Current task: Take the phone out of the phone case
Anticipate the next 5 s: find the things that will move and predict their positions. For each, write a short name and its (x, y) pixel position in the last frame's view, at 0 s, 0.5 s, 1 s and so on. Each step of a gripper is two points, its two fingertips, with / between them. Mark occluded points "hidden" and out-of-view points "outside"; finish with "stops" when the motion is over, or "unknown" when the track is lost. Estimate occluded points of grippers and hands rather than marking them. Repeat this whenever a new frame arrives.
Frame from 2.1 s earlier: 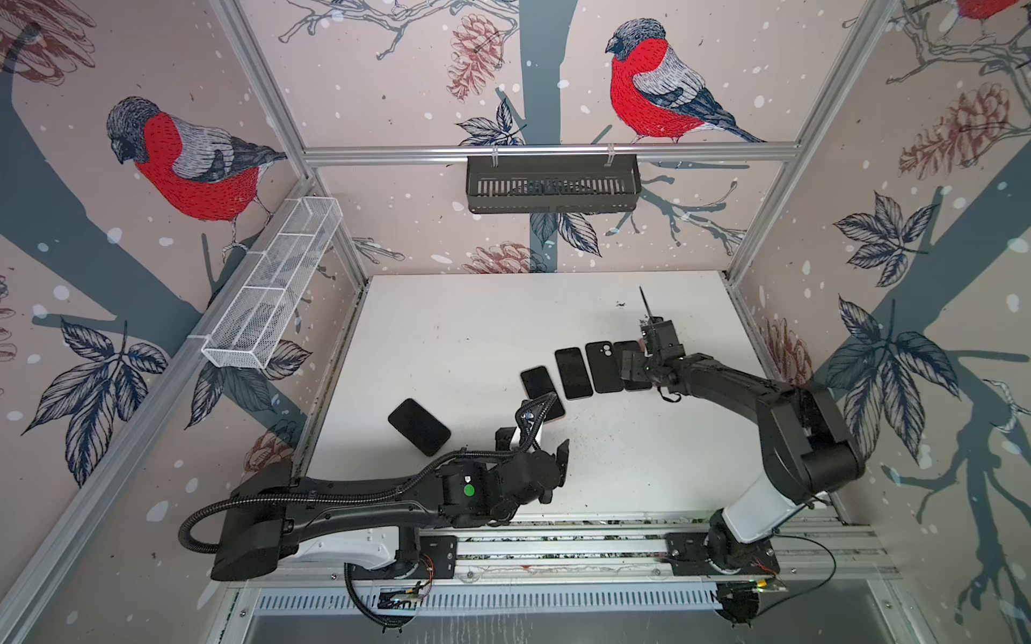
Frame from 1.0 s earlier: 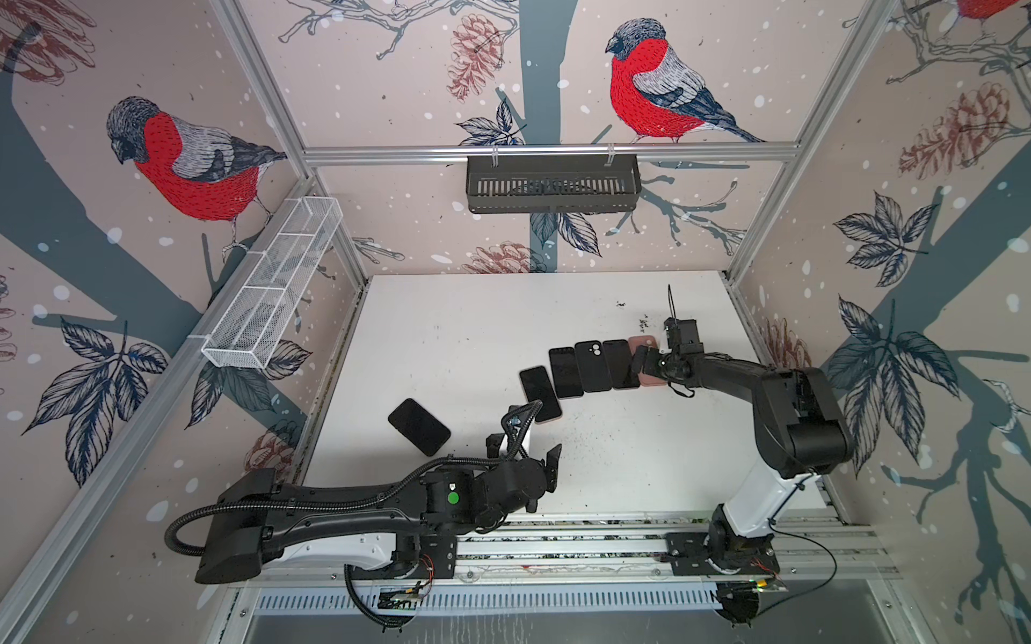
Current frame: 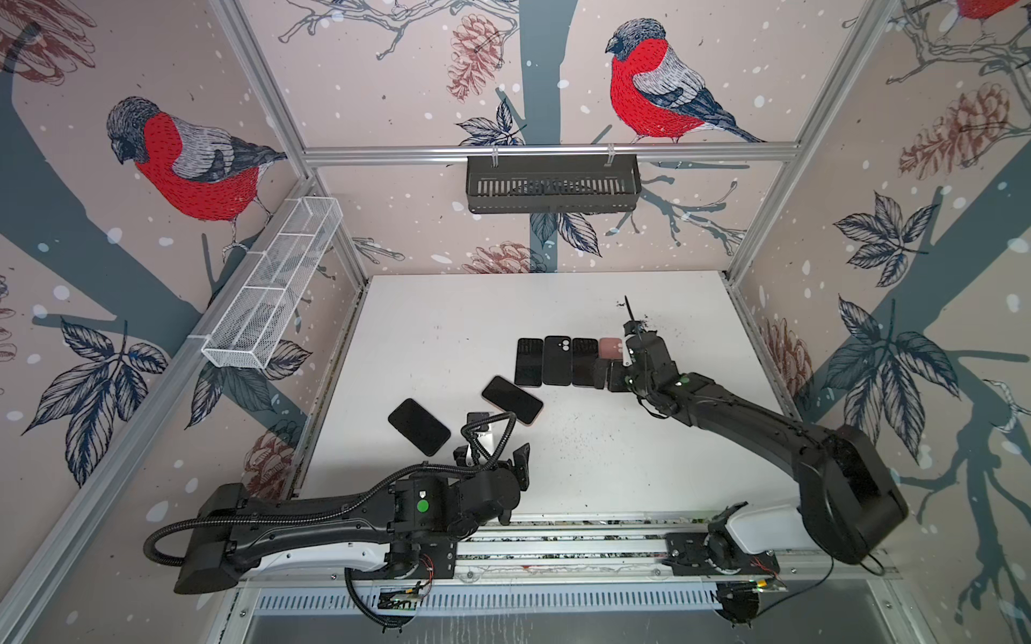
black smartphone with glossy screen: (512, 399) (512, 399) (512, 399) (511, 401) (517, 408) (541, 425) (538, 427) (535, 433) (543, 428) (543, 389) (554, 379)
pink phone case: (512, 399) (512, 399) (512, 399) (511, 401) (517, 408) (541, 425) (538, 427) (535, 433) (543, 428) (543, 389) (554, 379)
left gripper: (461, 448)/(527, 444) (463, 444)/(532, 442) (463, 444)/(532, 442) (457, 446)/(526, 441) (464, 440)/(523, 436) (506, 423)/(520, 428) (514, 423)/(528, 428) (514, 423)/(527, 430) (514, 415)/(525, 425) (523, 374)/(525, 385) (534, 361)/(533, 374)
right gripper: (611, 365)/(611, 386) (539, 406)/(553, 425) (515, 415)/(528, 434) (510, 418)/(523, 437) (516, 426)/(528, 446) (543, 441)/(561, 460) (541, 444)/(562, 465) (540, 452)/(564, 473) (545, 452)/(569, 476) (594, 419)/(586, 442) (594, 414)/(588, 437)

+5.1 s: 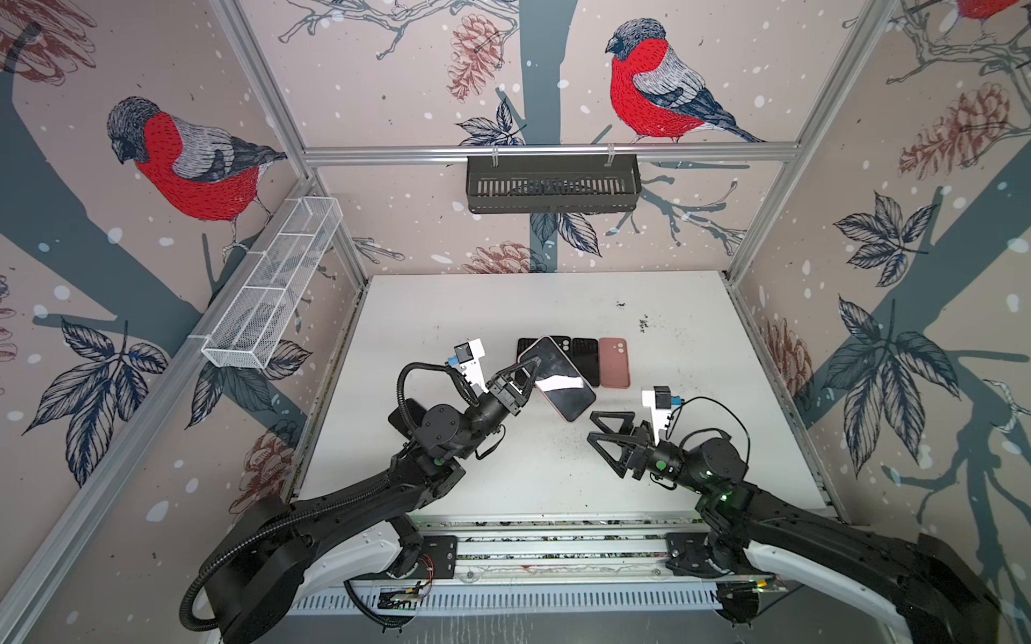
black smartphone with glossy screen: (557, 378) (561, 380) (563, 380) (564, 380) (566, 380) (568, 380) (573, 380) stops
pink phone case: (557, 378) (561, 380) (563, 380) (564, 380) (566, 380) (568, 380) (573, 380) stops
left gripper: (536, 361)/(535, 374) (541, 361)/(539, 374) (544, 362)/(542, 373) (545, 360)/(544, 371) (547, 359)/(545, 370) (550, 359)/(547, 370) (555, 359)/(552, 370) (557, 359)/(554, 370) (555, 356)/(553, 368) (562, 358)/(559, 370) (564, 363)/(559, 373)
right gripper: (591, 415)/(588, 438) (580, 419)/(574, 436) (577, 420)/(570, 428) (577, 419)/(570, 427) (579, 419)/(571, 427) (581, 419)/(574, 427) (585, 418)/(577, 426) (588, 416)/(579, 424) (587, 413)/(577, 421) (593, 411)/(581, 418) (616, 406)/(595, 422)

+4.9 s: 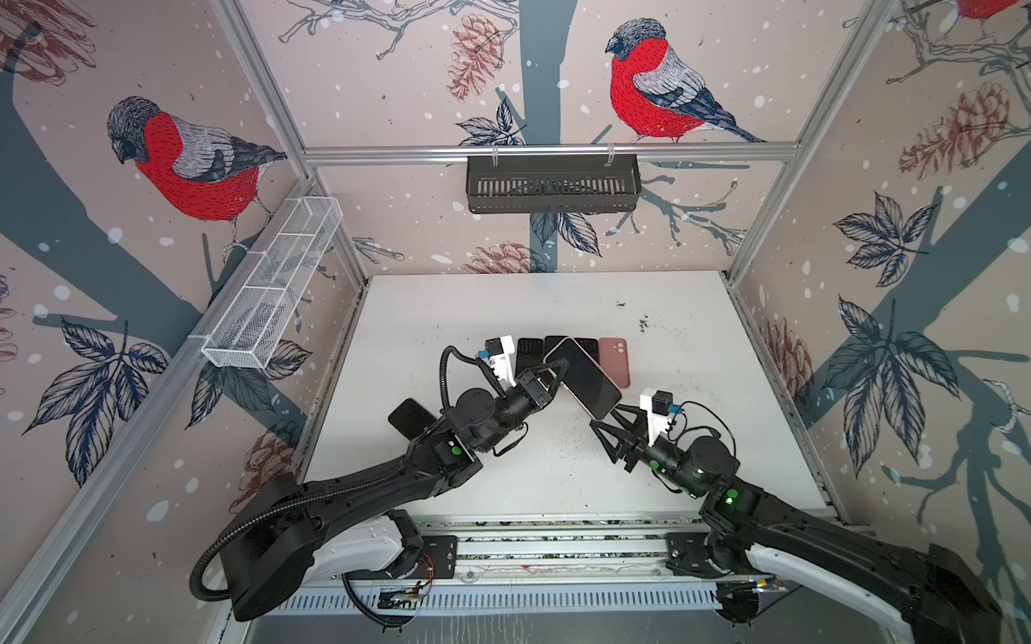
black smartphone with glossy screen: (583, 378) (565, 383) (561, 377) (561, 388) (558, 393) stops
pink phone case: (583, 378) (565, 383) (561, 377) (561, 388) (558, 393) stops
left gripper: (567, 362)/(562, 372) (549, 365)/(548, 375) (557, 356)/(554, 367) (564, 373)/(558, 380) (560, 378)/(553, 386) stops
right gripper: (611, 407)/(591, 423) (640, 399)/(612, 419) (633, 394)/(607, 422) (609, 404)/(589, 439) (594, 402)/(577, 442) (588, 401)/(572, 438) (585, 404)/(572, 437) (583, 407)/(572, 436) (582, 410)/(575, 433) (583, 413)/(578, 431) (588, 412)/(584, 427)

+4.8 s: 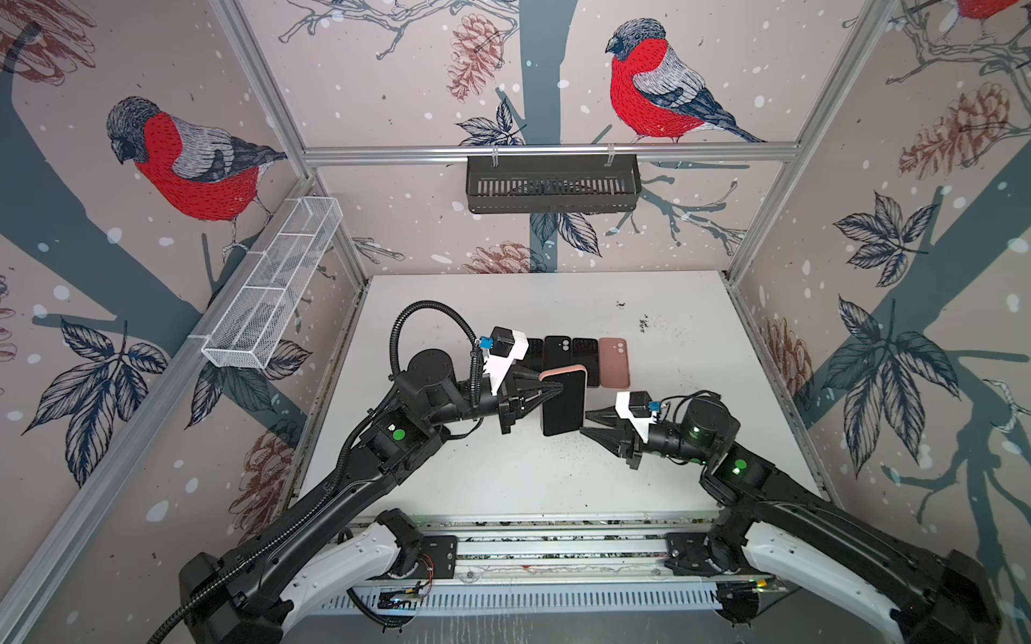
black smartphone with glossy screen: (562, 401) (563, 395) (564, 389) (568, 386) (569, 384) (567, 381) (567, 379) (566, 371) (563, 356) (565, 345) (571, 339)
pink phone case: (562, 401) (563, 395) (564, 389) (568, 386) (569, 384) (567, 381) (567, 379) (566, 371) (563, 356) (565, 345) (571, 339)
left gripper: (562, 386)/(557, 394) (559, 380)/(553, 388) (555, 373)/(549, 381) (554, 368)/(548, 376) (553, 364)/(546, 374) (550, 362)/(544, 371) (550, 359)/(544, 369) (547, 351)/(541, 362) (539, 337)/(537, 349) (541, 328)/(540, 340) (547, 322)/(545, 335)
right gripper: (585, 414)/(580, 430) (593, 409)/(590, 422) (602, 403)/(600, 414) (609, 397)/(607, 405) (613, 385)/(611, 407) (609, 384)/(609, 411) (606, 386)/(608, 404) (609, 379)/(610, 390) (609, 361)/(609, 371) (610, 346)/(611, 358) (610, 335)/(614, 350)

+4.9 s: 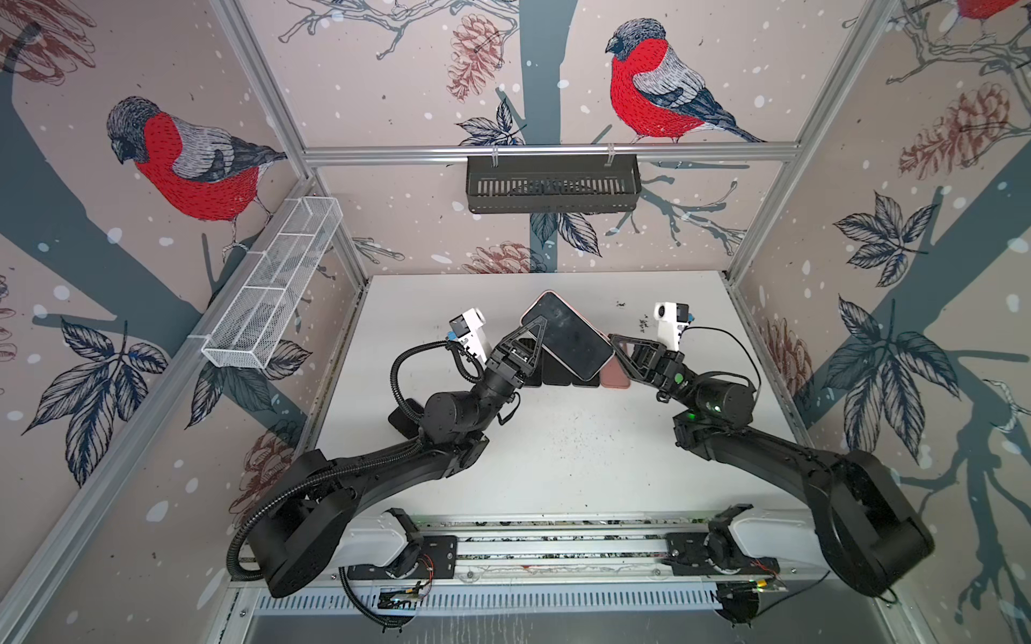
black smartphone with glossy screen: (569, 336) (582, 349) (575, 357) (579, 356) (582, 354) stops
pink phone case: (569, 336) (582, 349) (575, 357) (579, 356) (582, 354) stops
left gripper: (544, 320)/(543, 333) (557, 330)/(553, 343) (549, 336)/(546, 348) (554, 334)/(551, 346) (560, 331)/(555, 343) (563, 332)/(558, 345) stops
right gripper: (611, 335)/(614, 349) (606, 335)/(614, 354) (643, 328)/(641, 335) (635, 353)/(630, 363) (627, 377)/(619, 392) (623, 384)/(614, 401) (620, 384)/(607, 400) (619, 385)/(606, 401) stops

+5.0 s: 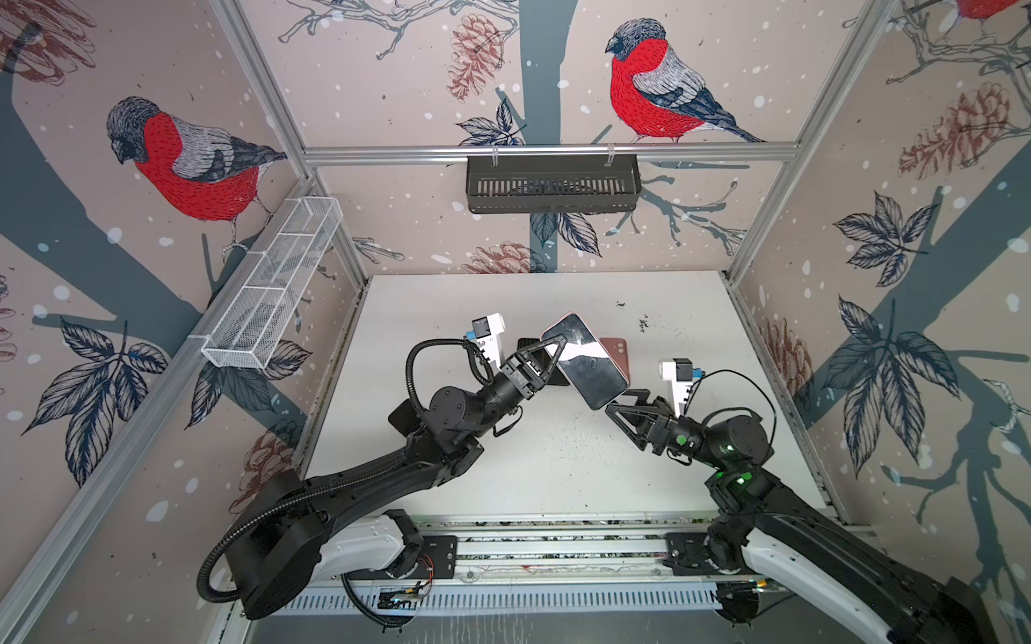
black smartphone with glossy screen: (585, 362) (583, 361) (583, 367) (587, 375) (595, 385) (605, 392) (606, 393) (606, 393) (604, 401) (603, 403) (579, 403)
pink phone case: (585, 362) (583, 361) (583, 367) (587, 375) (595, 385) (605, 392) (606, 393) stops
left gripper: (565, 340)/(561, 351) (564, 338)/(559, 349) (564, 343)/(559, 354) (570, 353)/(565, 363) (573, 362)/(569, 372) (575, 377)/(585, 391) (590, 409)/(630, 436) (590, 406)/(620, 422) (590, 404)/(612, 417) (588, 412)/(610, 421) (571, 417)/(586, 423)
right gripper: (620, 391)/(607, 409) (619, 386)/(604, 404) (620, 383)/(612, 398) (623, 393)/(616, 407) (626, 405)/(621, 418) (630, 411)/(625, 422) stops

